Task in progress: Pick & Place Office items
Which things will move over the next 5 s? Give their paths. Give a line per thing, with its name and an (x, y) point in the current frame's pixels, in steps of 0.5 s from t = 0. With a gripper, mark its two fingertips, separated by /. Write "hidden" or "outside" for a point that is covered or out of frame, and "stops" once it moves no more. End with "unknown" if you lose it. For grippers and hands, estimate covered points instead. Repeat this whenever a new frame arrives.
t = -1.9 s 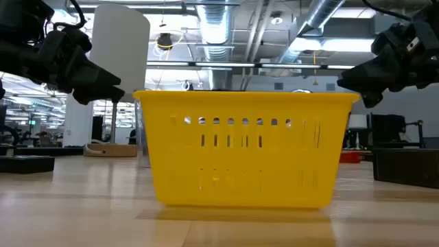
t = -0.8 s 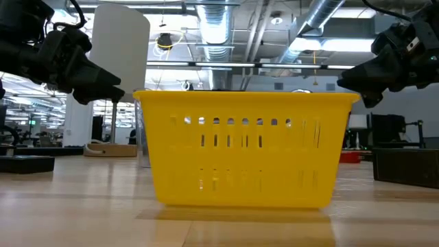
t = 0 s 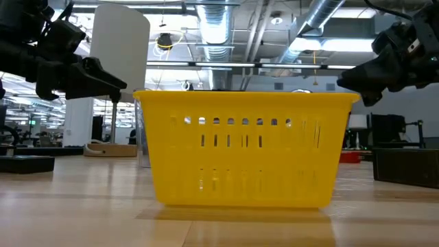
robot's left gripper: (126, 86)/(119, 92) (129, 43)/(126, 37) (119, 8)/outside (118, 1)/outside outside outside outside outside stops
robot's right gripper: (341, 79)/(337, 85) (340, 41)/(335, 47) (345, 29)/(339, 38) outside/(368, 10) outside outside (377, 24)/(383, 29) (393, 75)/(412, 74) (385, 118)/(412, 117) (389, 147)/(414, 143) (391, 160)/(415, 156)

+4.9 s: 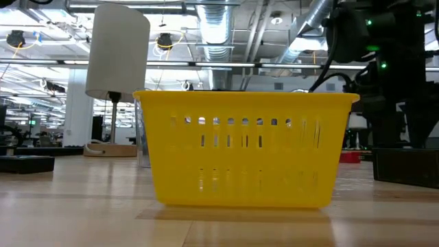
small red and white cylinder: hidden hidden hidden (393, 137) (324, 68) (264, 69) hidden hidden hidden hidden hidden
robot's right gripper: (390, 155)/(414, 149) (392, 171)/(417, 166) (396, 170)/(415, 167) (379, 146)/(391, 144) (297, 49)/(305, 57) (244, 61)/(251, 68) (228, 94)/(237, 96) (222, 134)/(231, 134) (219, 142)/(228, 142) (221, 151)/(232, 151) (215, 156)/(229, 156)

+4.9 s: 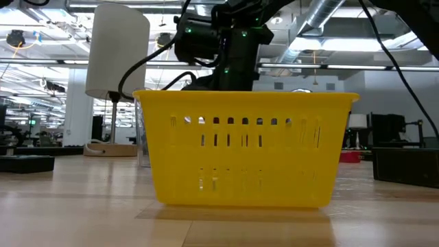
robot's right gripper: (217, 156)/(229, 156) (215, 141)/(231, 140) (221, 71)/(238, 78) (301, 24)/(323, 40) outside outside outside outside outside outside (332, 93)/(349, 96)

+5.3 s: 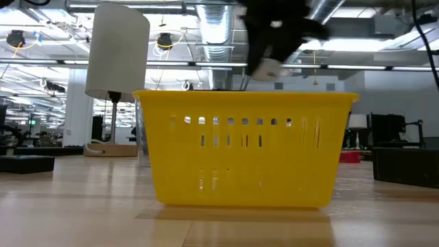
small white block: (267, 70) (246, 75) hidden hidden hidden hidden hidden hidden hidden hidden hidden
robot's right gripper: (251, 73)/(264, 76) (230, 77)/(242, 80) (241, 99)/(254, 101) (238, 126)/(251, 128) (235, 138)/(248, 139) (232, 138)/(249, 139) (232, 118)/(248, 121) (281, 75)/(296, 75) (306, 65)/(321, 63) (351, 85)/(367, 83) (342, 100)/(355, 101)

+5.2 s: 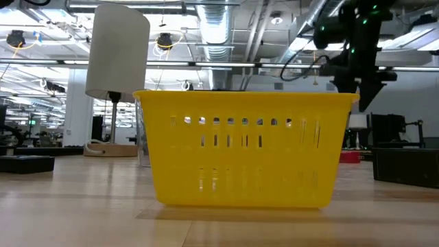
robot's right gripper: (345, 110)/(360, 110) (331, 131)/(350, 129) (333, 142)/(351, 142) (334, 153)/(353, 153) (334, 153)/(351, 153) (335, 153)/(352, 153) (337, 153)/(349, 152) (332, 153)/(343, 152) (326, 138)/(334, 138) (325, 131)/(335, 132) (329, 141)/(347, 141)

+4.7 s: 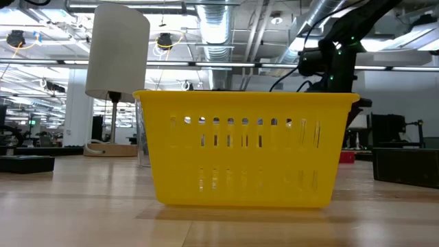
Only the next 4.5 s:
red tape roll: (342, 157) (342, 157) (342, 157) (342, 157) (339, 157) (338, 157) hidden (286, 82) (245, 60) (229, 74)
robot's right gripper: (324, 132)/(339, 132) (330, 146)/(348, 147) (323, 145)/(341, 147) (326, 161)/(343, 160) (325, 161)/(341, 160) (326, 157)/(338, 156) (308, 129)/(320, 131) (282, 93)/(293, 100) (232, 48)/(243, 62) (211, 72)/(223, 81)

